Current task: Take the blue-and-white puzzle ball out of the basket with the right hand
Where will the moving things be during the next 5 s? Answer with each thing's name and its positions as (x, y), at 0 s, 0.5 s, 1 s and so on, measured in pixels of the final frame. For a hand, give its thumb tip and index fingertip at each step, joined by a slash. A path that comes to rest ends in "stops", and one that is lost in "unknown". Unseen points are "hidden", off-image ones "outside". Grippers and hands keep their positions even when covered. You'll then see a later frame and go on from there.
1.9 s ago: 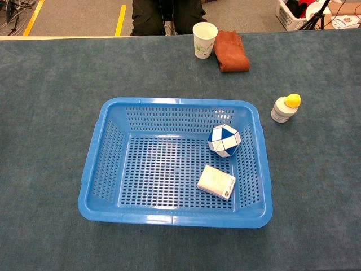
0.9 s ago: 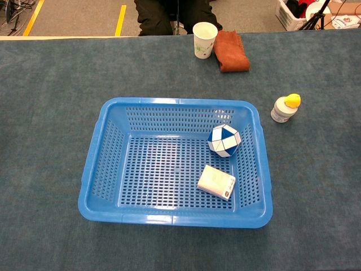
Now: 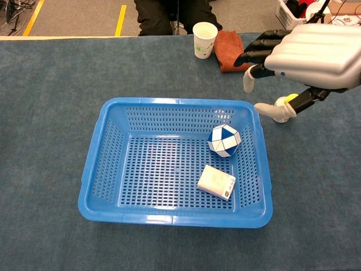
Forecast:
blue-and-white puzzle ball: (224, 141) (224, 141) (224, 141) (224, 141) (223, 141) (219, 141) (219, 141) (218, 142) (215, 147) stops
right robot hand: (256, 107)/(248, 91) (229, 139)/(226, 123) (233, 149)/(232, 133) (234, 156)/(231, 139) (230, 157)/(227, 141) (197, 156)/(191, 137) (225, 153)/(220, 135) (221, 155)/(215, 137) (188, 164)/(182, 145) (225, 152)/(218, 134) (241, 154)/(235, 137)

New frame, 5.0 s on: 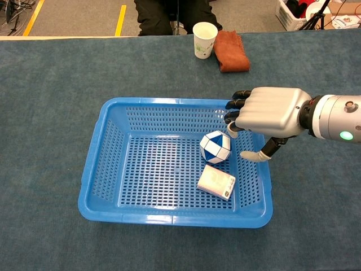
blue-and-white puzzle ball: (215, 147) (213, 148) (171, 148) (156, 154) (156, 154) (156, 154) (155, 156) (157, 154) (183, 106) (231, 64) (257, 66)
right robot hand: (241, 154)/(235, 137) (229, 161)/(224, 144) (191, 167)/(185, 148) (181, 167)/(168, 142) (175, 167)/(144, 145) (170, 167)/(138, 151) (167, 169)/(138, 157) (168, 168)/(141, 157) (189, 122)/(162, 106) (235, 82)/(209, 60) (259, 81)/(237, 62)

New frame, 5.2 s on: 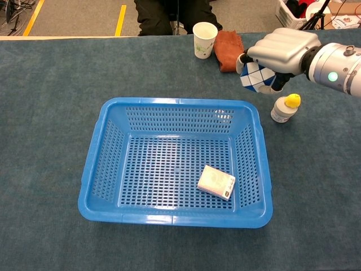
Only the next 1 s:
blue-and-white puzzle ball: (257, 75) (241, 101) (266, 95)
right robot hand: (260, 89)/(239, 72) (260, 84)/(228, 55) (289, 54)/(261, 19)

